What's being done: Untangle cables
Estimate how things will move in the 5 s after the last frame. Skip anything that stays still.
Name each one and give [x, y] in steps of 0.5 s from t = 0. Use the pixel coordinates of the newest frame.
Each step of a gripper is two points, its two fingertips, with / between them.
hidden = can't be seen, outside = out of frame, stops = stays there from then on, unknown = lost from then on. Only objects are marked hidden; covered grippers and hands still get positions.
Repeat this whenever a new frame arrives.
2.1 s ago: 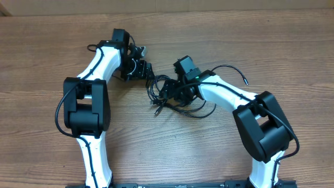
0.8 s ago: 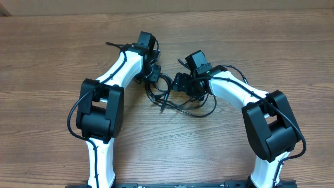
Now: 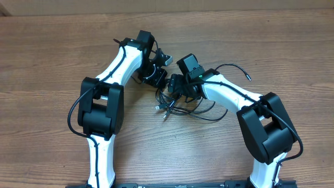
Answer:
black cable with silver plug: [198, 95] [198, 94] [198, 93] [200, 93] [201, 92] [202, 91] [202, 91] [198, 91] [194, 91] [181, 93] [175, 99]
black USB cable: [180, 96] [180, 93] [178, 92] [180, 91] [182, 91] [184, 87] [185, 87] [183, 87] [181, 86] [176, 82] [175, 84]
thin black cable: [184, 97] [183, 95] [182, 94] [184, 93] [186, 93] [188, 90] [189, 89] [187, 89] [186, 88] stops
robot's left gripper: [164, 86]/[164, 86] [159, 82]/[166, 84] [159, 82]/[167, 84] [165, 83]/[165, 83] [169, 86]/[170, 86] [165, 82]/[165, 82] [160, 81]/[160, 81] [151, 80]/[151, 80] [150, 81]/[150, 81] [122, 81]/[122, 81] [119, 82]/[130, 78]
robot's right gripper: [170, 87]/[188, 91] [180, 89]/[180, 90] [177, 88]/[177, 88] [173, 86]/[181, 89] [175, 84]/[185, 87] [189, 91]/[192, 92] [197, 90]/[201, 91] [196, 91]/[212, 94] [197, 92]/[218, 97] [221, 90]/[243, 99] [214, 87]/[236, 95]

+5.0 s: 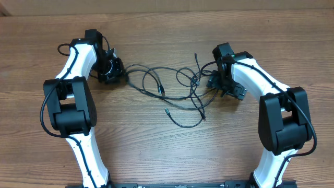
robot's left gripper: [119, 82]/[130, 78] [136, 79]/[151, 75] [142, 77]/[157, 75] [142, 77]/[157, 75] [149, 75]/[149, 75] [149, 76]/[151, 75] stops
robot's right gripper: [214, 87]/[236, 95] [199, 87]/[221, 93] [199, 89]/[219, 95] [200, 80]/[222, 87] [206, 93]/[206, 93] [191, 93]/[206, 100] [208, 85]/[224, 95] [215, 90]/[233, 100] [218, 93]/[234, 102] [212, 93]/[224, 100] [215, 95]/[218, 97]

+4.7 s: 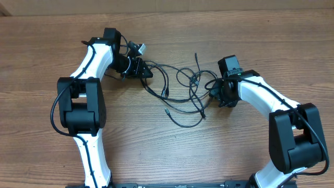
black cable with silver plug: [178, 99] [178, 99] [178, 98] [176, 93] [178, 77] [186, 70] [237, 47] [263, 69] [271, 89] [264, 87] [261, 89]
robot's right gripper: [213, 95]/[222, 100] [216, 96]/[217, 97] [208, 100]/[208, 100] [186, 75]/[186, 75] [182, 48]/[182, 48] [204, 23]/[204, 23] outside [311, 44]/[311, 44] [294, 80]/[294, 80] [281, 76]/[281, 76] [274, 84]/[289, 104]

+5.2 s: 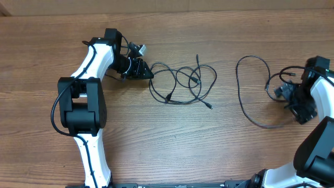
black cable with silver plug: [262, 90] [269, 96] [270, 96] [274, 98] [286, 102] [297, 106] [302, 108] stops
robot's right gripper: [280, 99]/[298, 119] [281, 93]/[293, 106] [236, 85]/[236, 85] [230, 97]/[231, 97] [258, 102]/[259, 102] [275, 95]/[277, 97] [253, 87]/[261, 95] [226, 82]/[244, 93] stops

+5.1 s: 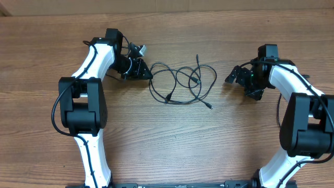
robot's left gripper: [149, 78]/[152, 77] [152, 80]/[152, 80] [172, 86]/[172, 86] [184, 87]/[184, 87] [183, 97]/[185, 99] [184, 99]/[185, 101] [186, 99]/[189, 105] [189, 98]/[192, 104] [190, 98]/[194, 105] [191, 97]/[194, 104] [191, 101]/[192, 104]

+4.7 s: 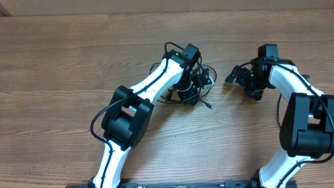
black USB cable: [182, 86] [182, 86] [181, 85] [180, 84] [180, 84] [175, 81] [170, 79] [165, 79] stops
thin black cable: [187, 84] [187, 84] [186, 83] [185, 82] [185, 82] [180, 78] [174, 73] [168, 72] stops
robot's left gripper: [191, 97]/[194, 104] [192, 102]/[192, 102] [192, 100]/[192, 100] [190, 99]/[190, 99] [191, 98]/[191, 98] [190, 97]/[190, 97] [173, 83]/[173, 84] [168, 80]/[169, 80] [161, 80]/[163, 80] [146, 78]/[151, 78] [145, 77]/[151, 77]
robot's right gripper: [226, 82]/[244, 93] [226, 82]/[244, 93] [226, 82]/[244, 93] [226, 82]/[244, 93] [225, 74]/[243, 86] [220, 81]/[237, 94] [217, 81]/[232, 95] [196, 81]/[204, 92] [176, 82]/[181, 87] [170, 80]/[175, 85] [164, 84]/[173, 90]

